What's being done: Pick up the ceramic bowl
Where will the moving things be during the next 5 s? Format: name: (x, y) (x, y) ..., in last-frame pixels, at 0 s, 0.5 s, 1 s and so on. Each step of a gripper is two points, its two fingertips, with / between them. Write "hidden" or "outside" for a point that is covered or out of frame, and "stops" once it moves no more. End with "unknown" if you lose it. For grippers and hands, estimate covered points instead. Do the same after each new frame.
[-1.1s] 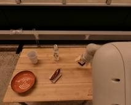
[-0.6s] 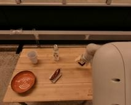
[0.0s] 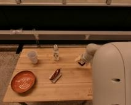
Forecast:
robot's right gripper: (75, 61)/(86, 65) (75, 61)/(86, 65) (75, 61)/(86, 65) (75, 61)/(86, 65) (68, 64)/(80, 66) (53, 71)/(66, 70) (43, 73)/(56, 69) (40, 78)/(53, 71) (36, 78)/(48, 72) (36, 78)/(48, 72) (32, 80)/(44, 73)

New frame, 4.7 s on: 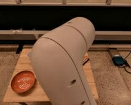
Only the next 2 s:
robot's right gripper: (36, 78)/(48, 72) (28, 81)/(40, 73) (27, 83)/(38, 74) (32, 80)/(39, 75) (35, 78)/(36, 78)

